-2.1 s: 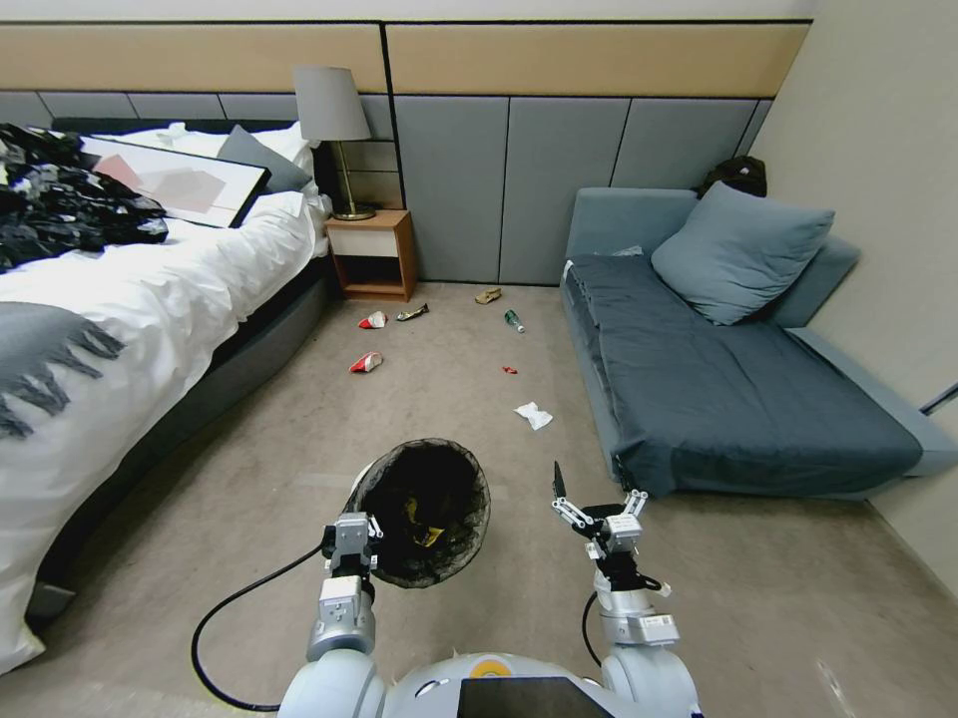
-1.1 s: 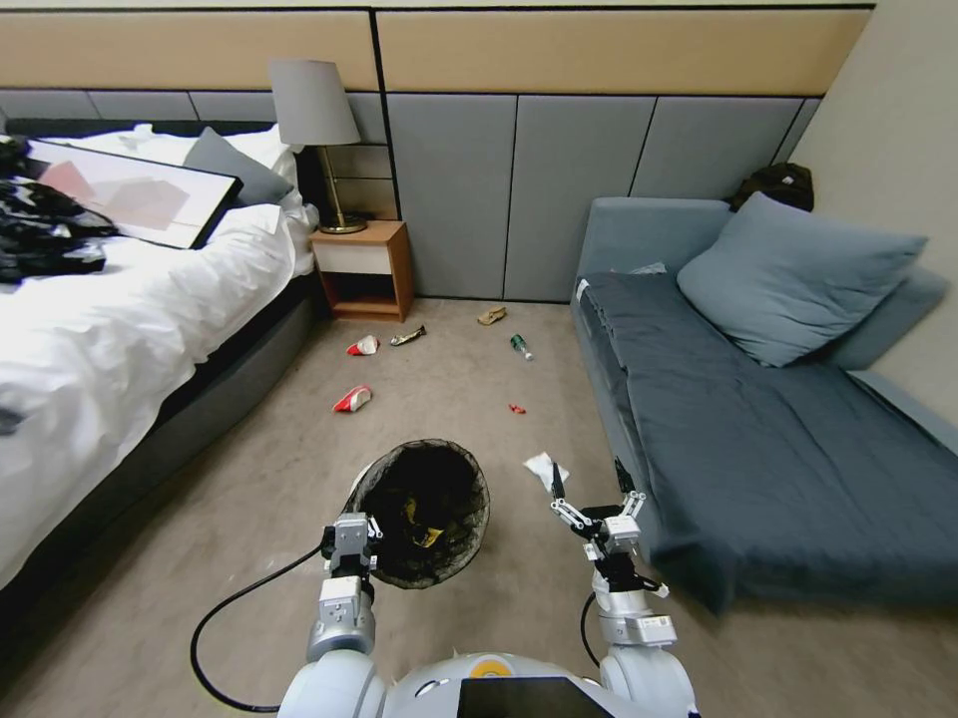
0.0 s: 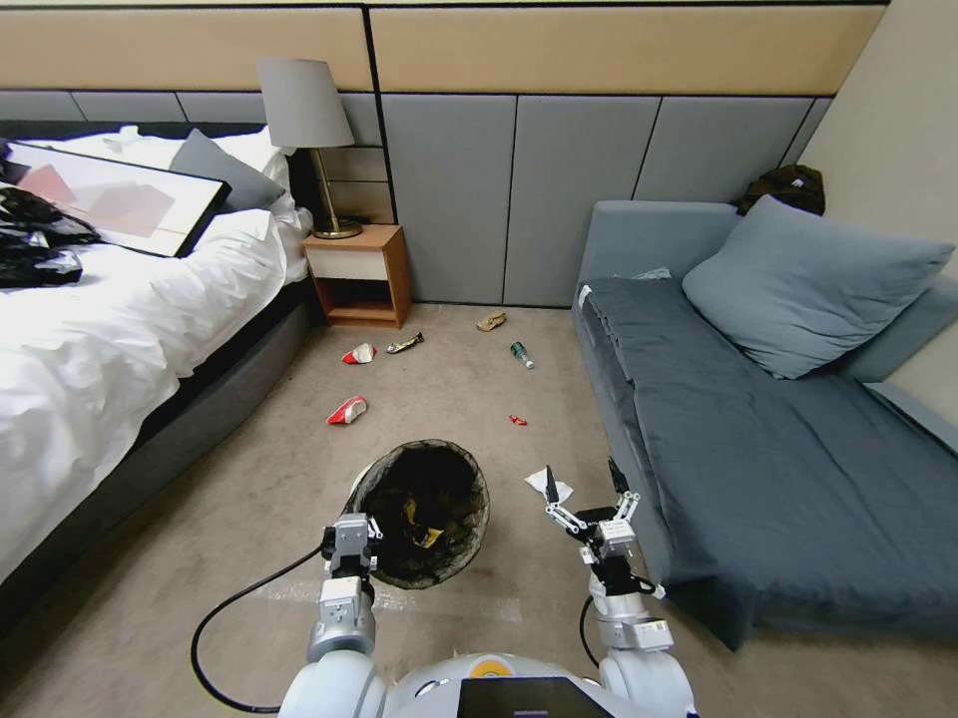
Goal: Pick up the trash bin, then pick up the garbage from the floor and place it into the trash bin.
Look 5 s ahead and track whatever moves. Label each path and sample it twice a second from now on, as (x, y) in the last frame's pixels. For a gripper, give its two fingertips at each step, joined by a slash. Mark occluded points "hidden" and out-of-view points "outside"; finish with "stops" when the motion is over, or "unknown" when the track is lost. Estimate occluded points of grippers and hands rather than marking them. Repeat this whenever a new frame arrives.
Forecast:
robot's right gripper: (607, 460)/(547, 469) (607, 460)/(547, 469) (605, 460)/(546, 470) (607, 425)/(548, 436) (603, 430)/(547, 438) (585, 446)/(540, 449) (571, 479)/(534, 481) (568, 482)/(533, 484) (571, 487)/(537, 489) stops

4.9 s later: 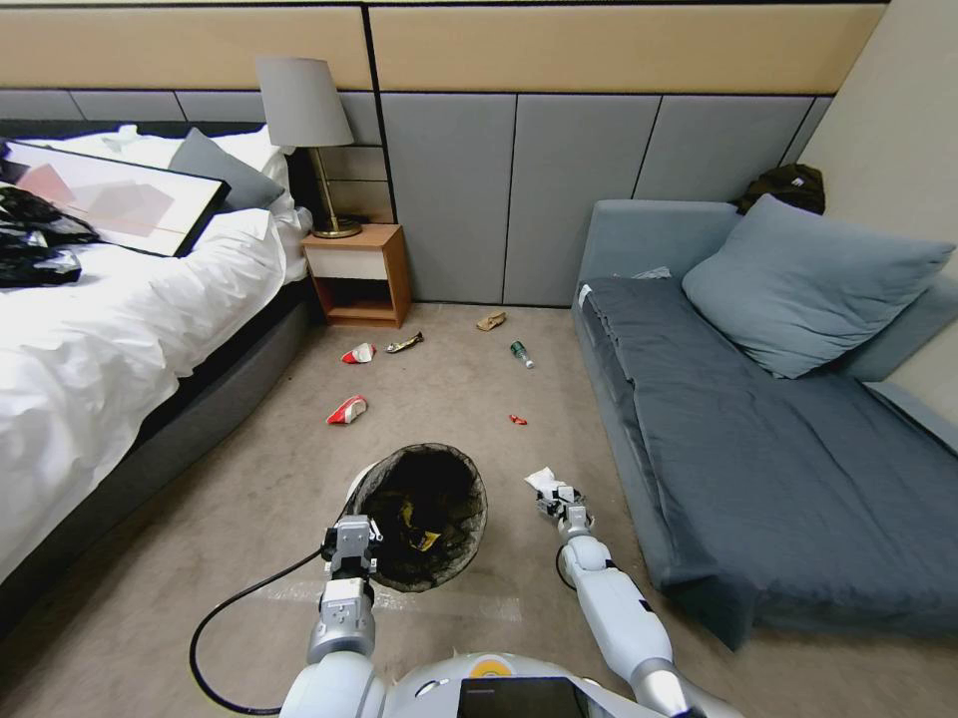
trash bin with black liner: (418, 516) (419, 520) (421, 523) (421, 525) (422, 524) (423, 526) (427, 529) (438, 531) stops
white tissue: (548, 485) (548, 485) (547, 484) (547, 484) (550, 479) (539, 447) (487, 426) (421, 485) (417, 517) (425, 520) (428, 519)
robot's left gripper: (361, 497)/(361, 497) (363, 500)/(364, 500) (365, 504)/(365, 504) (365, 504)/(366, 504) (365, 503)/(366, 503) (368, 504)/(368, 504) (372, 505)/(372, 505) (383, 513)/(383, 513) stops
robot's right gripper: (571, 491)/(538, 493) (573, 495)/(541, 495) (562, 492)/(544, 492) (557, 491)/(556, 491) (561, 491)/(561, 491) (553, 440)/(553, 440) (486, 417)/(486, 417) (431, 486)/(431, 486) (430, 511)/(429, 511) (440, 511)/(439, 512) (456, 499)/(436, 518)

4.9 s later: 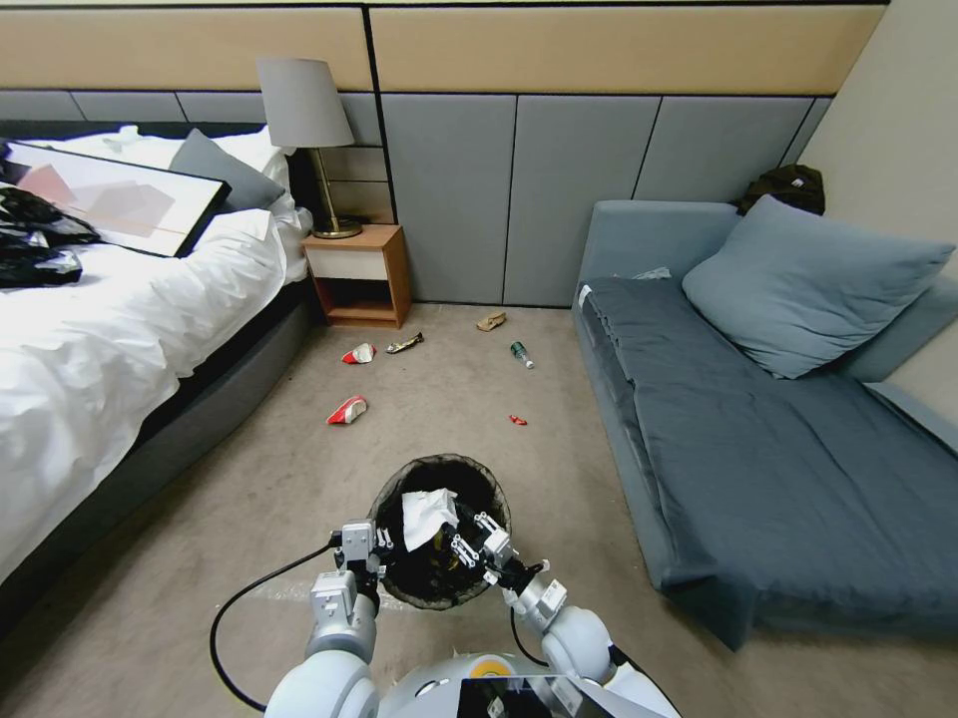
white tissue: (428, 516) (425, 534) (433, 533) (441, 524) (445, 512) (448, 510) (459, 511) (472, 509) (489, 514) (498, 525) (490, 525)
robot's right gripper: (454, 501)/(436, 517) (471, 495)/(433, 530) (479, 493)/(441, 529) (491, 486)/(452, 519) (493, 484)/(454, 516) (495, 484)/(456, 517) (504, 486)/(466, 518) (518, 492)/(481, 521) (530, 500)/(493, 528) (526, 511)/(490, 544) (516, 507)/(478, 539)

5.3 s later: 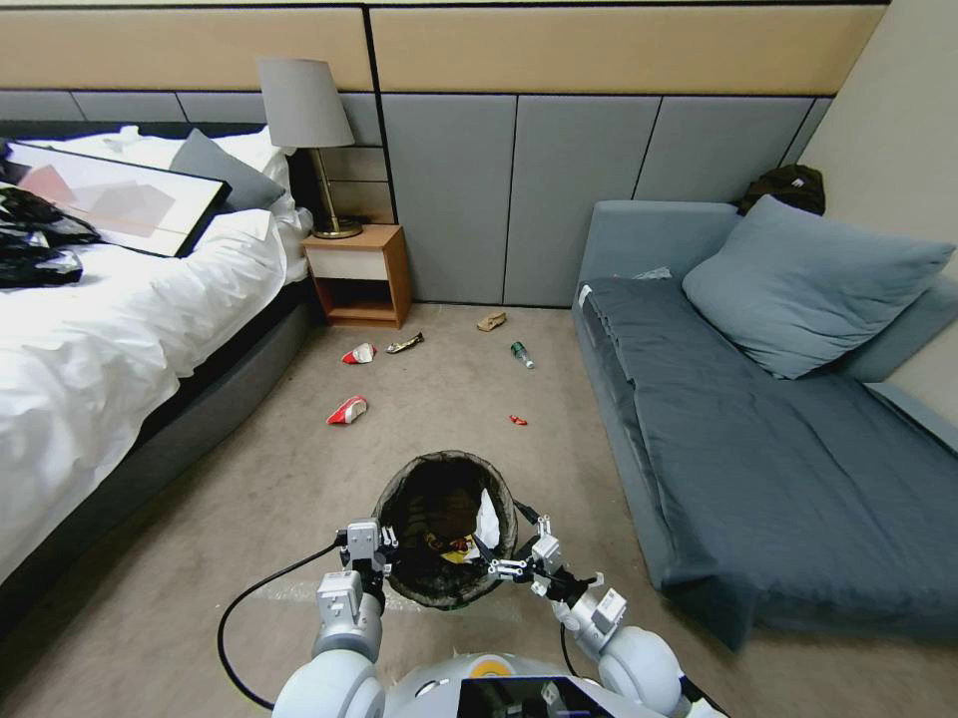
trash bin with black liner: (446, 530) (446, 534) (437, 534) (433, 528) (428, 522) (424, 516) stops
white tissue: (485, 525) (484, 529) (473, 533) (468, 527) (463, 521) (458, 515) stops
small red wrapper: (518, 420) (518, 420) (518, 420) (518, 420) (518, 420) (518, 420) (519, 426) (521, 443) (525, 462) (527, 476) (527, 479)
robot's left gripper: (386, 509)/(386, 509) (387, 511)/(387, 511) (379, 516)/(379, 516) (370, 509)/(370, 509) (365, 503)/(365, 503) stops
robot's right gripper: (509, 502)/(471, 536) (498, 490)/(456, 528) (523, 463)/(472, 499) (592, 454)/(532, 471) (626, 477)/(568, 482) (619, 486)/(562, 492) (613, 481)/(558, 488) (615, 478)/(559, 485) (611, 479)/(556, 486) (604, 477)/(549, 486) (598, 461)/(544, 475)

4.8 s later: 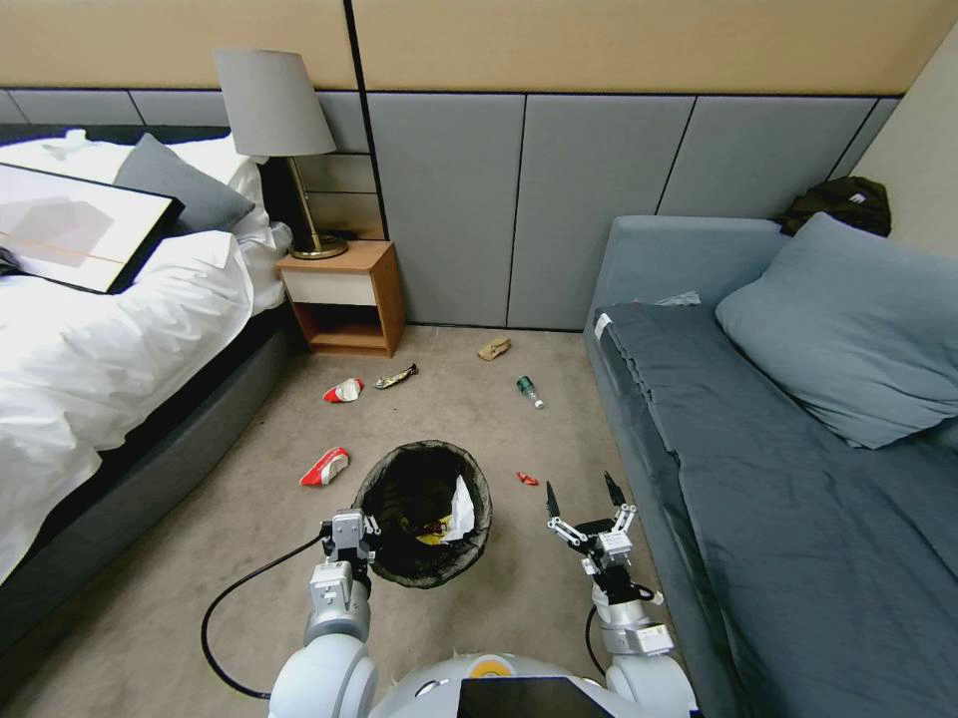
trash bin with black liner: (422, 513) (424, 512) (425, 512) (428, 515) (428, 517) (427, 519) (426, 522) (425, 526) stops
white tissue: (460, 512) (461, 510) (463, 510) (465, 512) (464, 514) (464, 518) (464, 521) (464, 524) stops
robot's right gripper: (603, 474)/(548, 485) (584, 434)/(532, 452) (555, 416)/(510, 440) (549, 430)/(519, 457) (550, 448)/(527, 476) (551, 466)/(532, 493) (555, 454)/(533, 477) (554, 452)/(531, 475) (548, 454)/(526, 475) (547, 460)/(523, 477) (542, 464)/(517, 480)

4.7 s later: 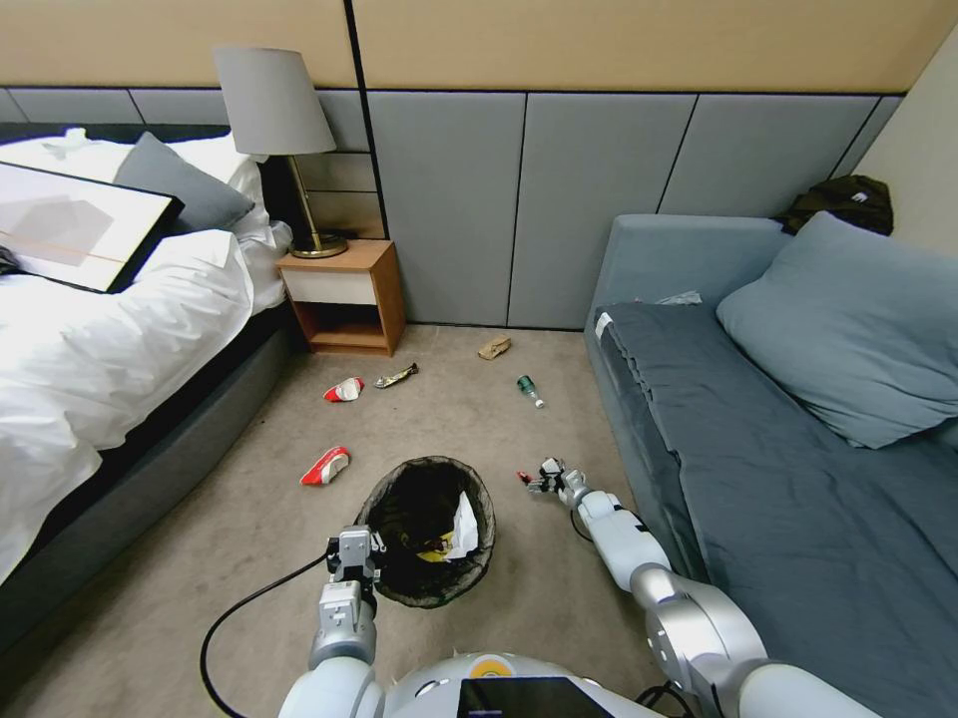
small red wrapper: (527, 479) (527, 479) (527, 479) (527, 479) (527, 479) (527, 479) (528, 478) (529, 477) (531, 471) (533, 462) (535, 452)
robot's right gripper: (544, 461)/(520, 478) (541, 467)/(516, 483) (544, 471)/(518, 483) (543, 470)/(517, 481) (541, 472)/(514, 483) (540, 476)/(519, 484) (537, 478)/(523, 483) (535, 483)/(526, 486) (533, 485)/(533, 485) (534, 485)/(533, 485) (536, 461)/(536, 461)

